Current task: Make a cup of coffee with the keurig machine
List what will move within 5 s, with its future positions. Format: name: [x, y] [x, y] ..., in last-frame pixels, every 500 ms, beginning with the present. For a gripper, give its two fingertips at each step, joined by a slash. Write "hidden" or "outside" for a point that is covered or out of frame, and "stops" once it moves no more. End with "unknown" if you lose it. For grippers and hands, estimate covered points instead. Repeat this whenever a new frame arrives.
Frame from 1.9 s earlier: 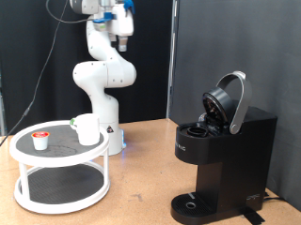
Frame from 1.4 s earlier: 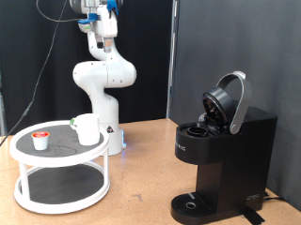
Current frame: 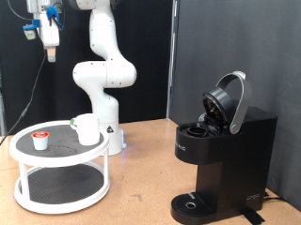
white coffee pod with red top: [40, 141] [40, 141] [40, 141] [40, 141] [40, 141] [40, 141] [40, 141] [41, 141] [42, 140] [43, 138] [43, 127]
gripper: [48, 56]/[51, 61] [46, 57]/[49, 62] [38, 77]/[39, 83] [34, 99]/[34, 106] [34, 115]/[34, 122] [36, 125]/[37, 133] [37, 132]/[37, 140] [37, 135]/[37, 143] [38, 138]/[38, 142] [40, 137]/[40, 141] [40, 126]/[40, 130]

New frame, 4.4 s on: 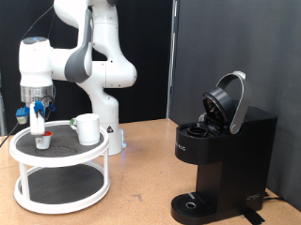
white coffee pod with red top: [43, 140] [43, 129] [42, 119] [62, 107] [78, 100] [97, 92] [120, 80] [143, 68] [159, 74] [175, 80] [191, 86]
gripper: [39, 138]/[39, 141] [40, 129]/[40, 133] [38, 117]/[38, 120] [54, 109]/[55, 113] [73, 101]/[74, 104] [99, 91]/[101, 93] [116, 86]/[117, 88] [139, 71]/[141, 72] [163, 64]/[165, 65] [172, 67]/[175, 68] [186, 86]/[189, 88]

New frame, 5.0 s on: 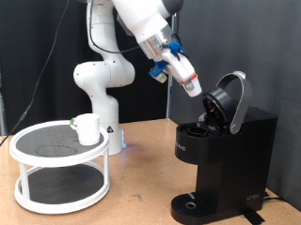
white coffee pod with red top: [191, 86] [194, 102] [193, 117] [193, 122] [195, 125] [196, 128] [197, 130] stops
gripper: [186, 86]/[189, 88] [188, 102]/[192, 105] [187, 116]/[191, 120] [188, 122]/[191, 125] [189, 123]/[192, 127] [187, 124]/[194, 131] [186, 120]/[195, 127] [181, 112]/[189, 119] [175, 95]/[182, 100] [175, 69]/[182, 69] [181, 61]/[188, 61]

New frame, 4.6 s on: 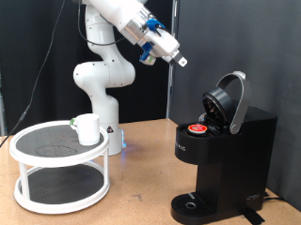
black Keurig lid with silver handle: [226, 102] [226, 102] [226, 102] [226, 102] [226, 102] [226, 102] [226, 102] [226, 102] [225, 102] [224, 102] [216, 105]
gripper: [176, 65]/[183, 65] [186, 59]/[194, 59] [210, 52]/[220, 52] [221, 50]/[233, 50] [243, 46]/[256, 46] [257, 46]/[270, 45] [257, 56]/[270, 57] [258, 62]/[261, 63] [251, 73]/[251, 73] [240, 73]/[240, 73] [219, 73]/[219, 73]

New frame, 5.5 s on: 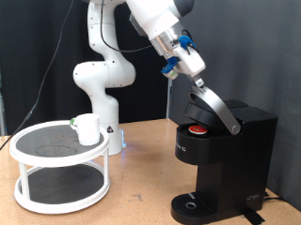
black Keurig lid with silver handle: [211, 111] [209, 116] [207, 122] stops
gripper: [199, 85]/[199, 85] [186, 100]/[186, 100] [179, 117]/[179, 117] [178, 128]/[178, 128] [178, 127]/[178, 127] [174, 125]/[174, 125] [168, 125]/[168, 125] [168, 117]/[168, 117] [179, 103]/[179, 103] [169, 101]/[169, 101] [150, 91]/[150, 91]

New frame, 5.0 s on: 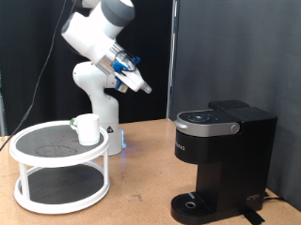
gripper: [150, 91]/[150, 91] [142, 86]/[142, 86] [120, 80]/[120, 80] [108, 79]/[108, 79] [99, 82]/[99, 82] [92, 79]/[92, 79] [84, 82]/[84, 82] [76, 80]/[76, 80] [73, 85]/[73, 85] [74, 97]/[71, 99] [76, 106]/[63, 111]

